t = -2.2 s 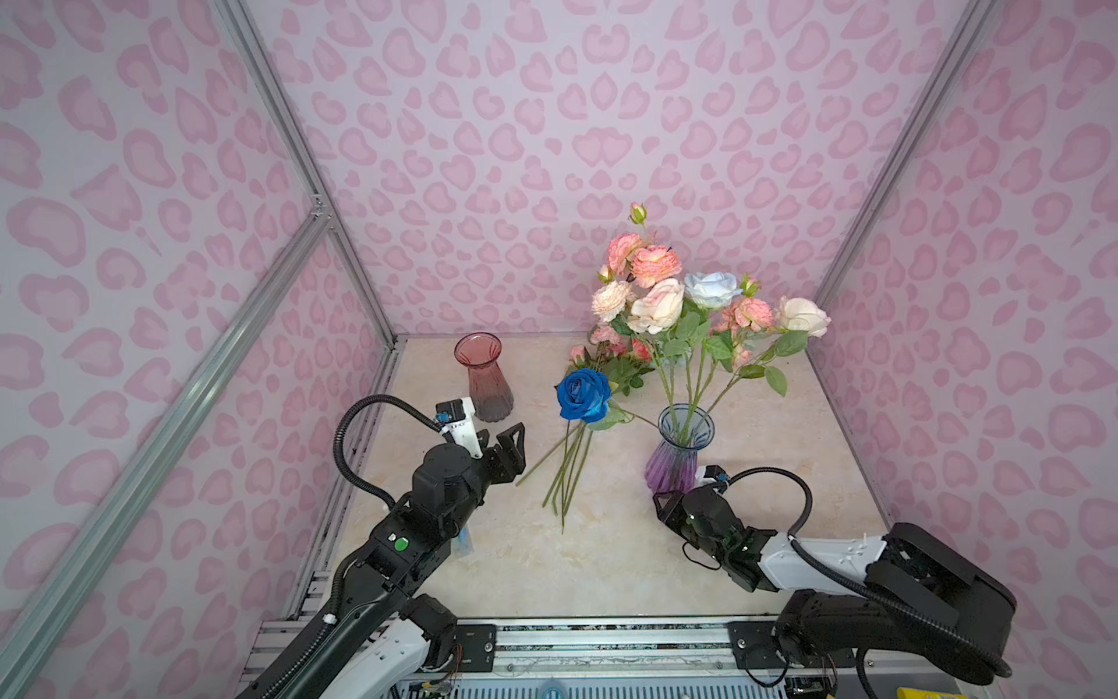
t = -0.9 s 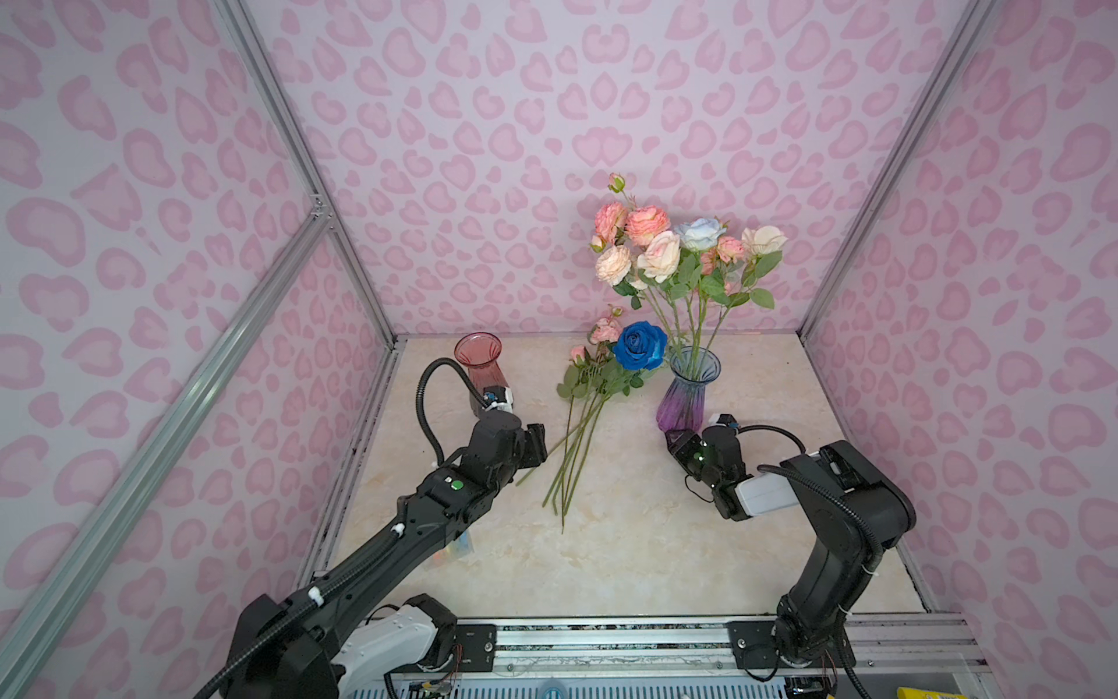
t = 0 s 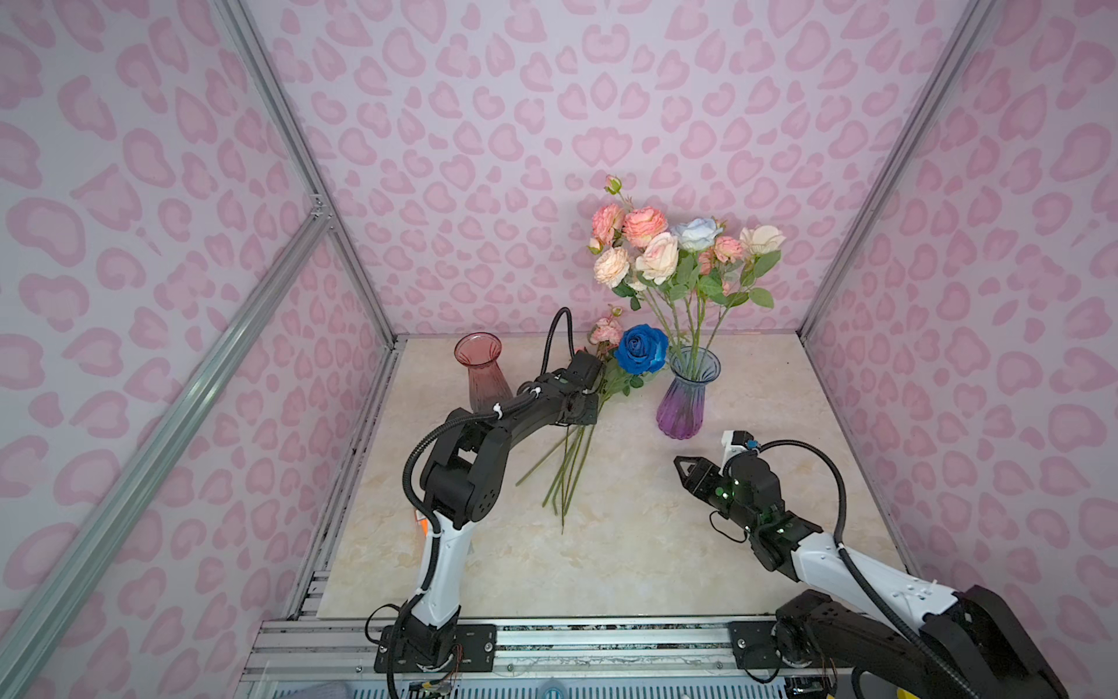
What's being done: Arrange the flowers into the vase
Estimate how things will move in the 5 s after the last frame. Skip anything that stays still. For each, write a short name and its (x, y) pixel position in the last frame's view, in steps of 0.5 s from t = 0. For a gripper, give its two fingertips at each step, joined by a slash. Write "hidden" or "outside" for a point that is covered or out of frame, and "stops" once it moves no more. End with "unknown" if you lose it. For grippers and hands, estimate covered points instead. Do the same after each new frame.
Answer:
light pink rose: (571, 411) (568, 413) (554, 360) (488, 267) (424, 186) (451, 218) (479, 279) (469, 286) (471, 289) (513, 324) (554, 359)
robot's left gripper: (574, 412)/(584, 413) (574, 415)/(575, 415) (554, 370)/(556, 370) (484, 301)/(487, 300) (437, 223)/(439, 223) (454, 244)/(457, 244) (461, 294)/(484, 293) (420, 296)/(448, 291) (444, 341)/(467, 335) (466, 355)/(475, 352) (473, 360)/(478, 359)
robot's right gripper: (676, 460)/(688, 468) (701, 462)/(715, 470) (707, 450)/(722, 457) (706, 442)/(720, 447) (689, 434)/(703, 439) (681, 430)/(696, 435) (680, 431)/(695, 435) (681, 432)/(697, 435) (685, 435)/(702, 438) (688, 435)/(705, 438) (699, 434)/(716, 437)

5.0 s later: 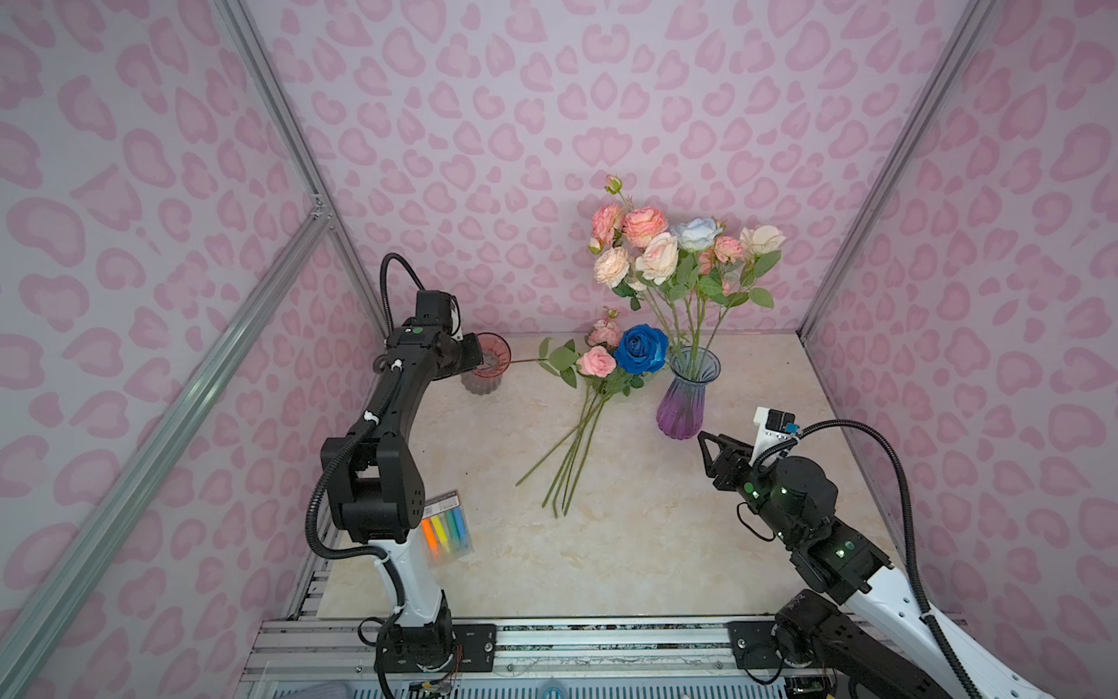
red glass vase: (484, 362) (504, 370) (527, 395) (538, 395) stops
light pink rose: (557, 362) (528, 382) (532, 396) (536, 379) (531, 369) (556, 362) (552, 363) (552, 363) (573, 356) stops
robot's left gripper: (474, 361)/(478, 360) (491, 367)/(494, 364) (509, 389)/(512, 386) (519, 383)/(522, 380) (521, 376)/(525, 373) (517, 366)/(526, 360) (457, 405)/(475, 399) (532, 483)/(542, 483) (574, 473)/(580, 474) (567, 475)/(583, 479) (564, 487)/(566, 487)
robot's right gripper: (700, 434)/(717, 437) (706, 432)/(723, 434) (717, 432)/(733, 435) (726, 438)/(742, 442) (713, 433)/(730, 437) (710, 433)/(728, 436) (703, 440)/(721, 442) (676, 458)/(693, 460) stops

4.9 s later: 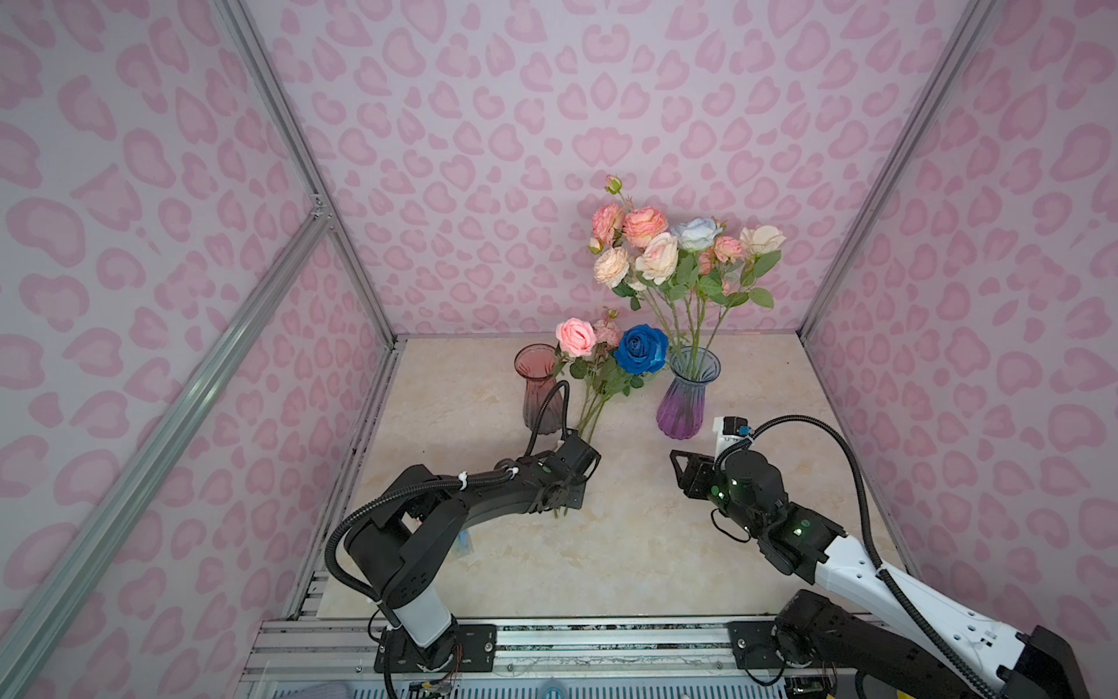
deep pink rose: (590, 411) (581, 405) (566, 395) (573, 393) (575, 391) (563, 393) (587, 395) (615, 387) (615, 388) (602, 385) (588, 356)
robot's left gripper: (562, 486)/(568, 487) (568, 480)/(570, 481) (547, 498)/(549, 498) (538, 509)/(540, 509) (539, 510)/(541, 510) (530, 498)/(557, 507) (533, 468)/(561, 481) (585, 422)/(613, 443) (609, 424)/(620, 433) (602, 425)/(613, 433) (606, 422)/(608, 424)
robot's right gripper: (672, 453)/(689, 456) (666, 455)/(683, 457) (598, 437)/(620, 438) (545, 450)/(559, 450) (542, 456)/(544, 455) (551, 470)/(552, 469) (581, 487)/(581, 487) (605, 484)/(605, 484) (598, 488)/(598, 487) (594, 489)/(595, 488) (587, 494)/(605, 479)

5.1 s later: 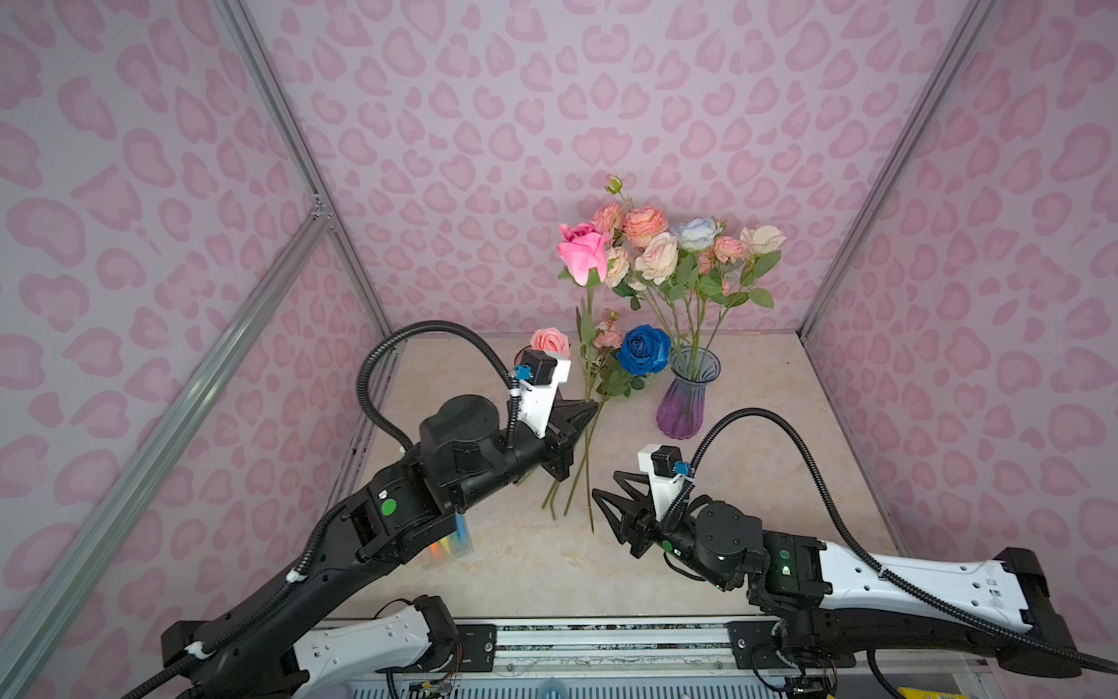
light pink rose: (548, 365) (548, 365) (548, 365) (548, 365) (548, 365) (548, 365) (552, 364) (570, 355) stops
deep pink rose: (585, 349) (437, 232) (440, 180) (486, 259) (506, 307) (489, 309) stops
coral flower with leafy stem: (601, 405) (601, 405) (601, 405) (601, 405) (601, 405) (601, 405) (601, 405) (601, 405) (601, 405) (614, 422) (624, 433)
robot's left gripper: (594, 403)/(596, 405) (463, 318)/(467, 319) (471, 245)/(473, 245) (515, 286)/(517, 286) (492, 309)/(528, 307) (498, 434)/(507, 433) (554, 465)/(567, 467) (573, 467)/(583, 469) (575, 472)/(585, 475) (593, 497)/(595, 497) (584, 472)/(606, 477)
robot's right gripper: (595, 492)/(614, 476) (645, 452)/(667, 443) (659, 438)/(681, 432) (663, 435)/(683, 431) (660, 439)/(681, 436) (663, 447)/(682, 446) (670, 451)/(688, 451) (676, 451)/(695, 452) stops

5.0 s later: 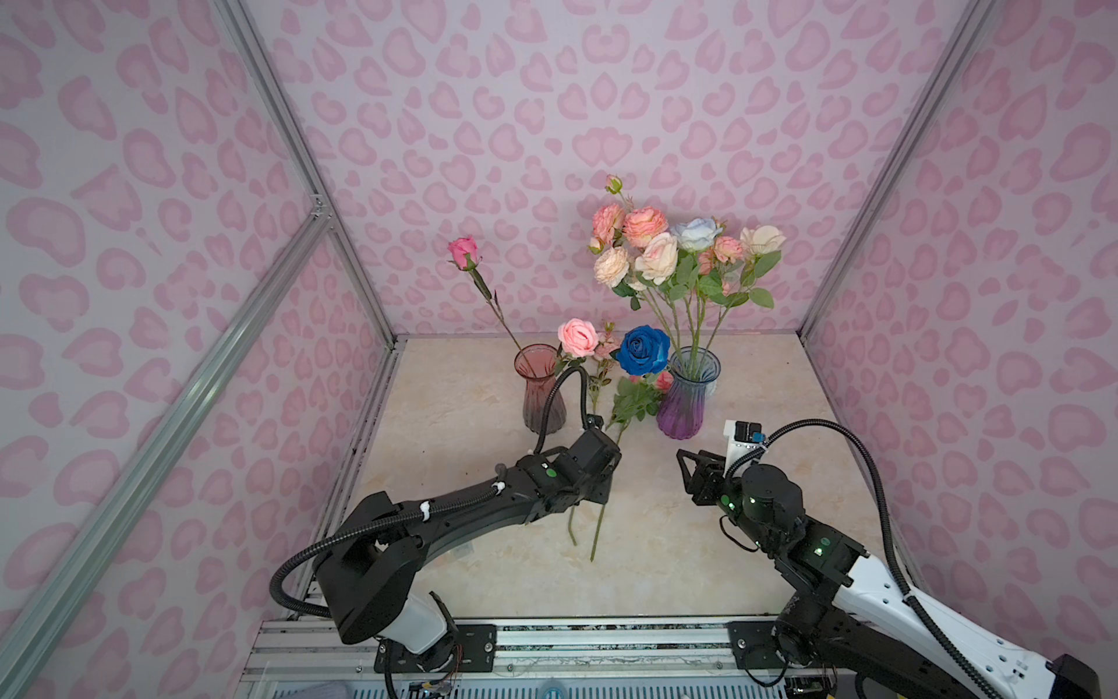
pale pink multi-bloom flower stem: (594, 405) (594, 406) (594, 407) (597, 406) (594, 400) (597, 400) (601, 398) (602, 386) (603, 374) (604, 362) (604, 218)
blue rose: (652, 356) (652, 356) (652, 356) (652, 356) (652, 356) (652, 356) (652, 356) (675, 361) (699, 366) (723, 370) (706, 377)
robot's left gripper: (584, 472)/(606, 477) (575, 464)/(591, 469) (584, 471)/(586, 472) (580, 464)/(582, 464) (578, 481)/(581, 482) (582, 483)/(585, 483) (564, 471)/(592, 483) (590, 440)/(613, 449) (610, 441)/(612, 442) (603, 417)/(606, 418) (597, 328)/(600, 330)
robot's right gripper: (679, 452)/(698, 453) (681, 451)/(700, 452) (683, 451)/(702, 452) (665, 450)/(685, 450) (591, 453)/(611, 452) (580, 453)/(582, 453) (588, 467)/(589, 467) (590, 501)/(590, 501) (595, 506)/(600, 503) (604, 500)/(618, 493) (611, 486)/(626, 479)

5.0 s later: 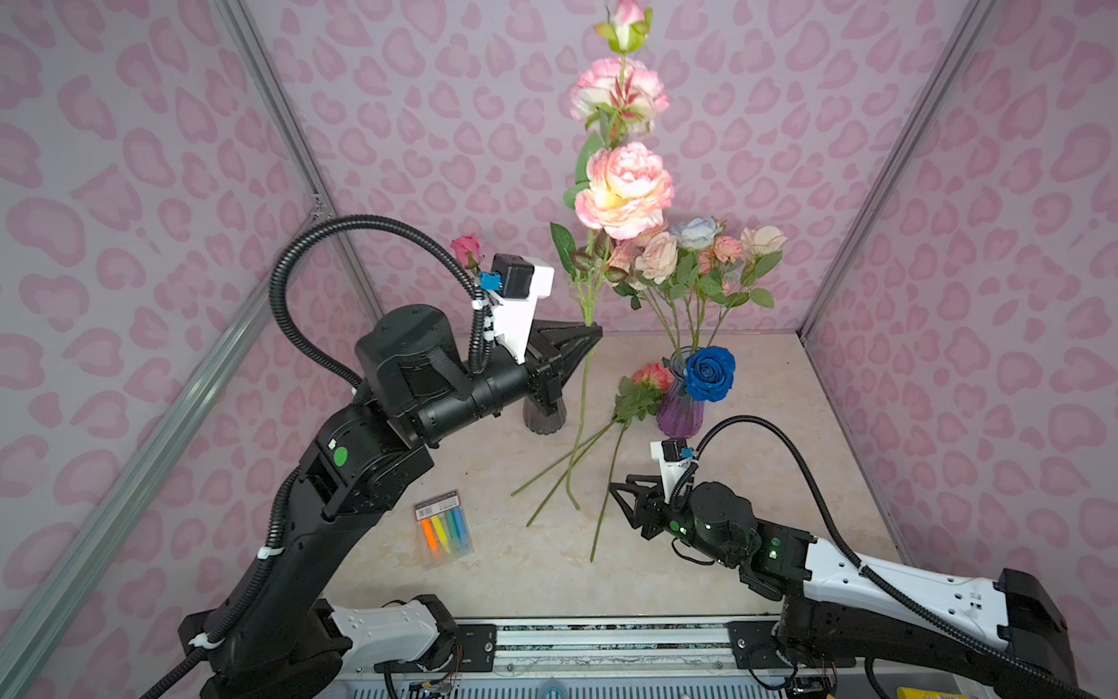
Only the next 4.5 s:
deep pink rose: (494, 306) (494, 306) (494, 306) (494, 306) (501, 303) (517, 297) (505, 301) stops
pale pink multi-bloom flower stem: (604, 218) (507, 166) (428, 140) (492, 163) (518, 213) (517, 253) (508, 259) stops
robot's left gripper: (597, 328)/(600, 330) (505, 268)/(510, 270) (453, 236)/(457, 236) (510, 219)/(514, 219) (527, 273)/(539, 275) (496, 279)/(535, 282) (454, 377)/(486, 374) (530, 468)/(551, 470) (566, 454)/(590, 463) (582, 466)/(600, 473)
robot's right gripper: (611, 486)/(626, 479) (612, 477)/(627, 471) (612, 475)/(628, 469) (618, 466)/(634, 462) (621, 465)/(636, 462) (619, 464)/(634, 460) (636, 447)/(652, 444) (650, 451)/(668, 449) (658, 457)/(677, 456) (660, 457)/(679, 456)

